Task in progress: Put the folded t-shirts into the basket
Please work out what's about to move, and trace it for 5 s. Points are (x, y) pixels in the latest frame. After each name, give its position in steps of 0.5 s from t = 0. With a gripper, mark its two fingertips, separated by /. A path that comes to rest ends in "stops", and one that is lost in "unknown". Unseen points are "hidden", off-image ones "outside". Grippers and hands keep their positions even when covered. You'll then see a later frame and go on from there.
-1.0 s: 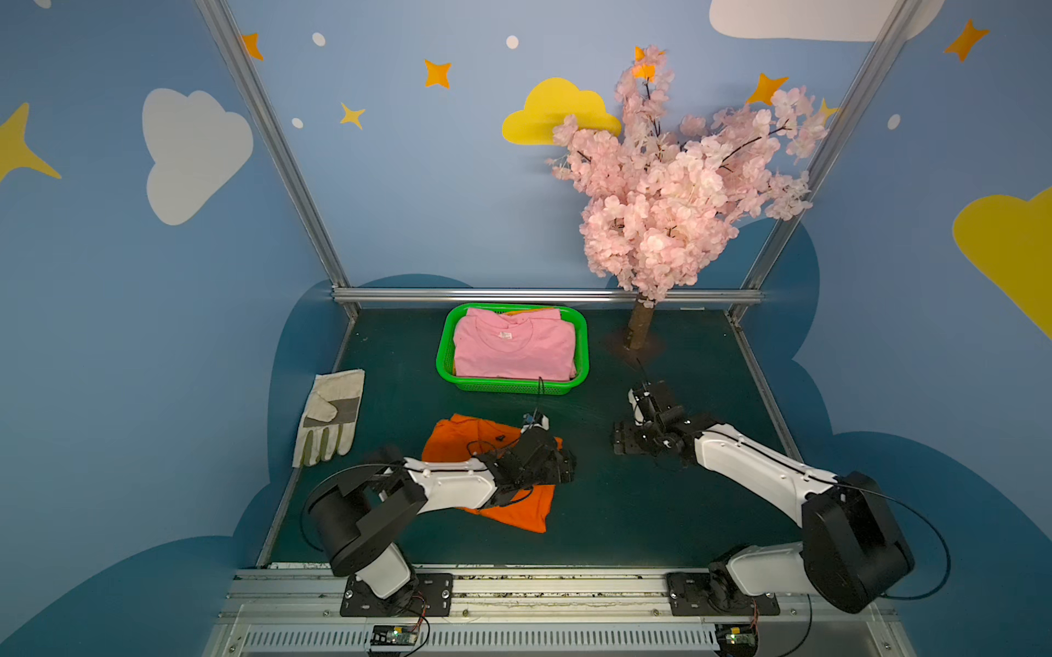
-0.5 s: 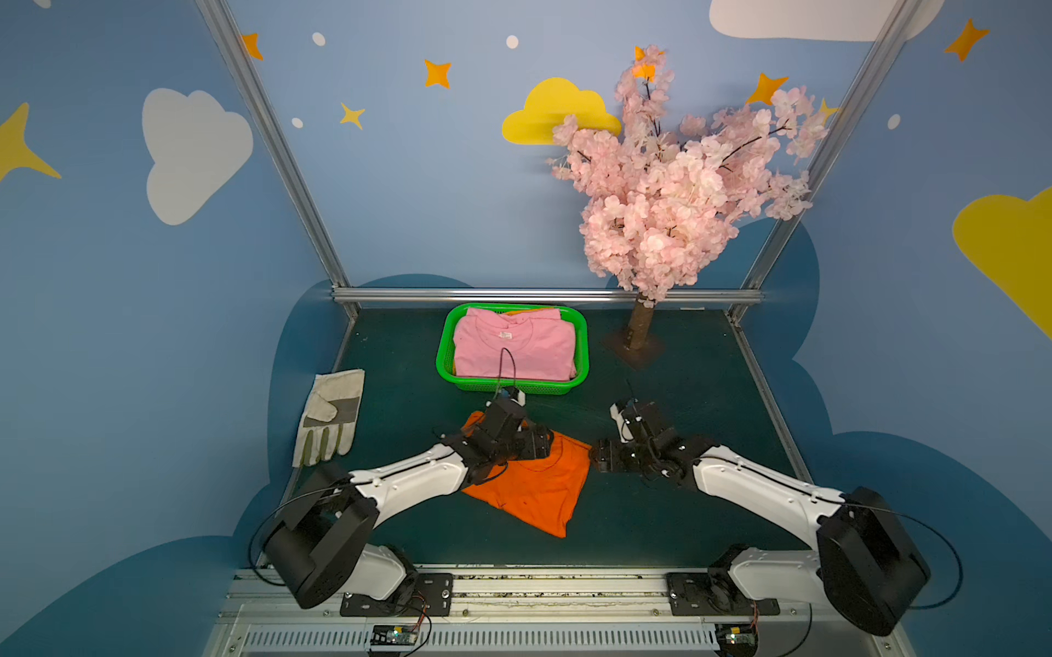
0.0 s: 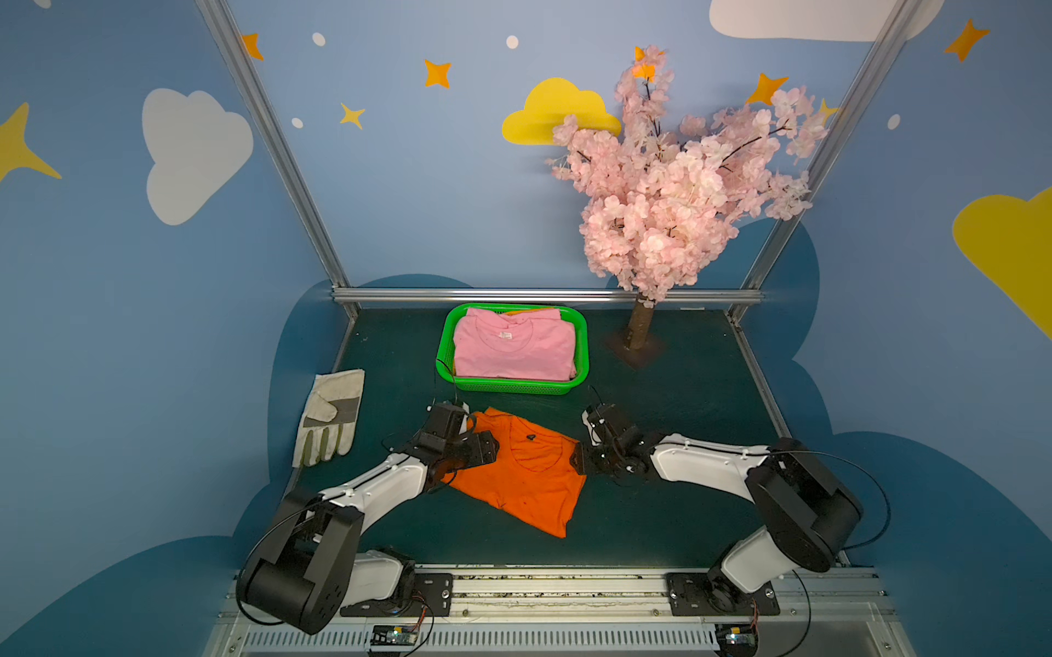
folded orange t-shirt: (521, 471) (547, 476) (557, 471) (557, 471) (557, 471) (556, 473) (541, 455) (535, 416) (521, 353) (513, 328) (513, 332)
left gripper: (495, 458)/(496, 439) (508, 503)/(518, 486) (491, 472)/(499, 453) (506, 458)/(517, 442) (506, 456)/(516, 441) (496, 464)/(508, 446) (490, 451)/(502, 433) (486, 411)/(497, 392) (468, 344)/(476, 327) (461, 317)/(468, 302) (470, 315)/(477, 302)
right gripper: (577, 471)/(574, 455) (598, 453)/(593, 442) (606, 448)/(600, 437) (605, 450)/(599, 438) (604, 450)/(597, 439) (606, 446)/(598, 433) (602, 441)/(590, 426) (599, 409)/(586, 393) (584, 347)/(573, 331) (565, 316)/(559, 299) (556, 330)/(552, 314)

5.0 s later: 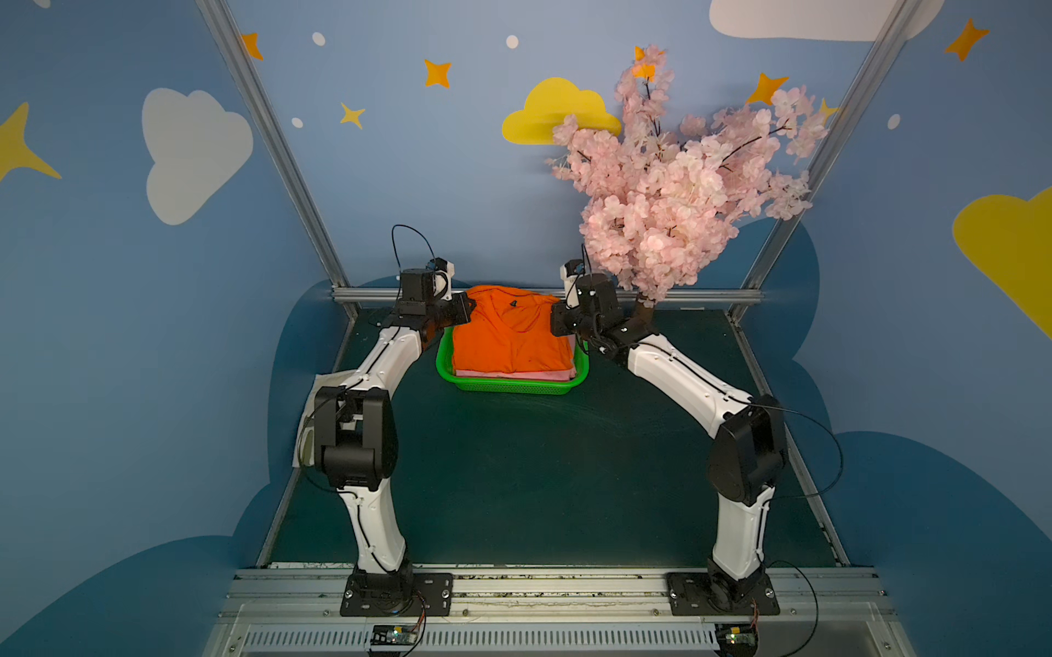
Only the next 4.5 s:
left gripper: (470, 315)/(477, 302) (476, 322)/(478, 306) (478, 330)/(479, 313) (472, 370)/(474, 350) (449, 428)/(448, 406) (441, 437)/(440, 416) (453, 438)/(453, 421) (458, 435)/(459, 417) stops
right gripper: (556, 330)/(552, 314) (558, 339)/(556, 322) (565, 347)/(563, 329) (576, 371)/(571, 349) (635, 418)/(633, 395) (684, 427)/(686, 406) (675, 426)/(678, 407) stops

